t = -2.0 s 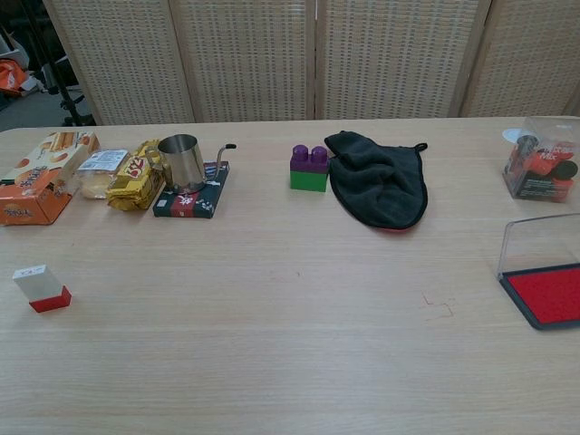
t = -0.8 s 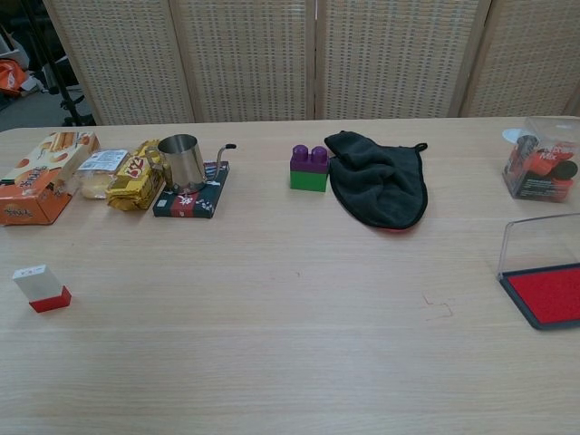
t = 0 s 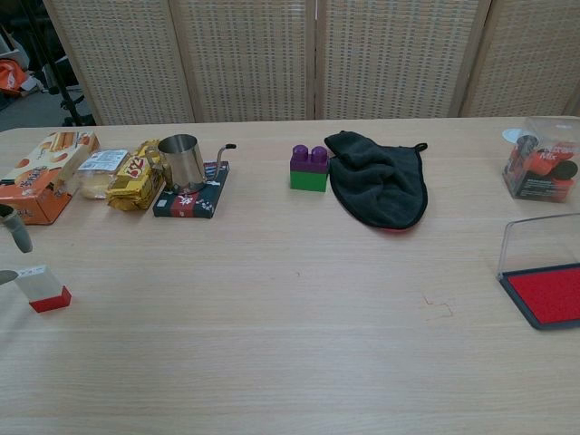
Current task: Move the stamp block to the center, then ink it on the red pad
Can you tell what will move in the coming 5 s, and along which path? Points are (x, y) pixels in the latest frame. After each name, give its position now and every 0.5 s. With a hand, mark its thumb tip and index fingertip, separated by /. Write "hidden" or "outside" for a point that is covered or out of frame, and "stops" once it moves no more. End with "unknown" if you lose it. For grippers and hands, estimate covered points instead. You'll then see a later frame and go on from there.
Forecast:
white stamp block with red base: (43, 289) (43, 289) (43, 284) (107, 231) (216, 232) (281, 241) (302, 237) (307, 241) stops
left robot hand: (16, 274)/(28, 250) (33, 285)/(42, 266) (35, 281)/(39, 266) (98, 230)/(104, 214) (209, 228)/(216, 213) (277, 236)/(283, 222) (300, 233)/(304, 219) (308, 237)/(310, 223) (310, 241)/(314, 219) (275, 184)/(312, 110) (107, 87)/(113, 0)

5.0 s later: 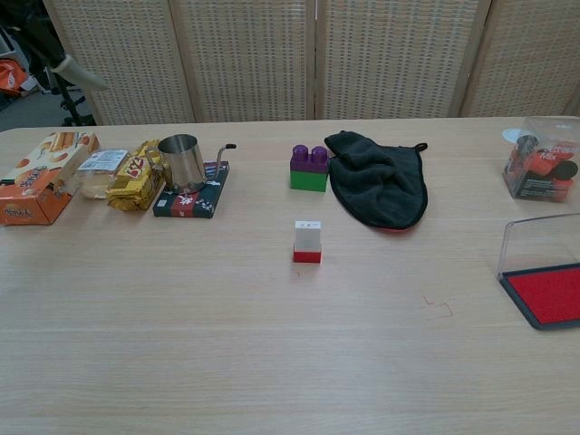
white stamp block with red base: (307, 242) (307, 242) (307, 242) (307, 242) (307, 242) (307, 242) (307, 242) (307, 242) (311, 232) (352, 185) (493, 165)
right robot hand: outside outside (393, 153)/(359, 85) (344, 199)/(324, 151) (317, 229)/(305, 189) (305, 240)/(299, 211) (302, 239)/(299, 223) (300, 235)/(299, 222) (305, 226)/(304, 214) (348, 176)/(348, 164) (476, 137)/(472, 124)

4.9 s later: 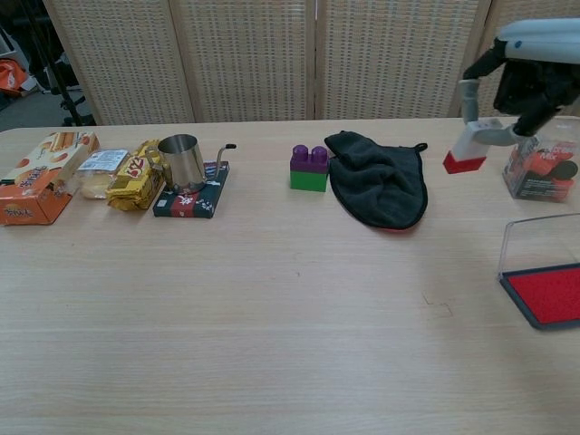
white stamp block with red base: (472, 147) (577, 238) (575, 277) (567, 274) (559, 277) (557, 282) (557, 284) (552, 257) (497, 259) (455, 277) (445, 292)
right robot hand: (476, 137)/(472, 124) outside (578, 271)/(578, 255) (577, 267)/(572, 252) (569, 269)/(564, 256) (563, 276)/(558, 262) (563, 279)/(558, 266) (564, 251)/(560, 238) (503, 254)/(499, 240) (458, 272)/(453, 259) (447, 289)/(443, 276)

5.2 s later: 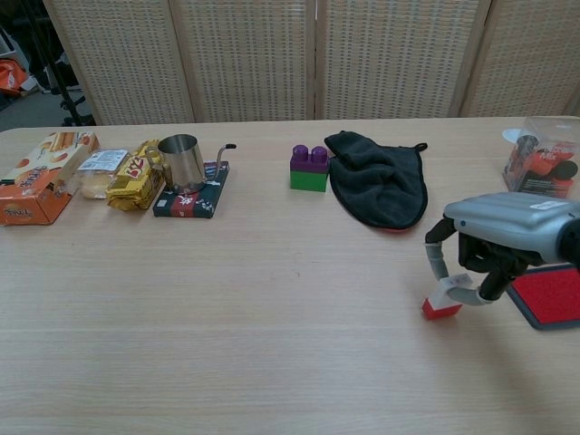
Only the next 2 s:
right robot hand: (449, 293)/(444, 280) (451, 294)/(443, 282) (457, 284)/(442, 268) (466, 266)/(442, 244) outside

